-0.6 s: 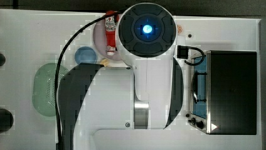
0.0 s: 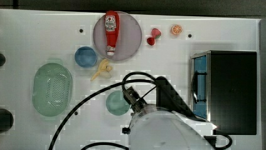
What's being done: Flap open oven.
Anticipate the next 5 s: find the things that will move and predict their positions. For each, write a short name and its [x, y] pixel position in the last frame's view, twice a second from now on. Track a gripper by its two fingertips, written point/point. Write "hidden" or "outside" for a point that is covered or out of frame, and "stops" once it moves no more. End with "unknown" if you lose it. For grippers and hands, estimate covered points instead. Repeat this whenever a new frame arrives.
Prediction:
blue oven door with black handle: [200, 87] [200, 87] [200, 87] [200, 87] [200, 87] [200, 87] [200, 87] [200, 87] [195, 87] [185, 86] [180, 86]
robot gripper: [158, 101]/[146, 111] [166, 95]/[156, 106] [175, 90]/[166, 102] [190, 85]/[182, 97] [200, 82]/[194, 94] [201, 83]/[195, 93] [201, 84]/[196, 92] [198, 85]/[195, 90] [188, 85]/[186, 89] [175, 84]/[175, 88] [168, 84]/[168, 88]

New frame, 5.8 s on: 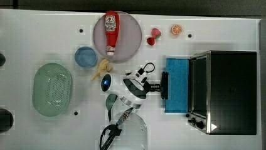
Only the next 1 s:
robot gripper: [164, 86]/[164, 90] [154, 81]/[154, 87] [146, 77]/[146, 86]

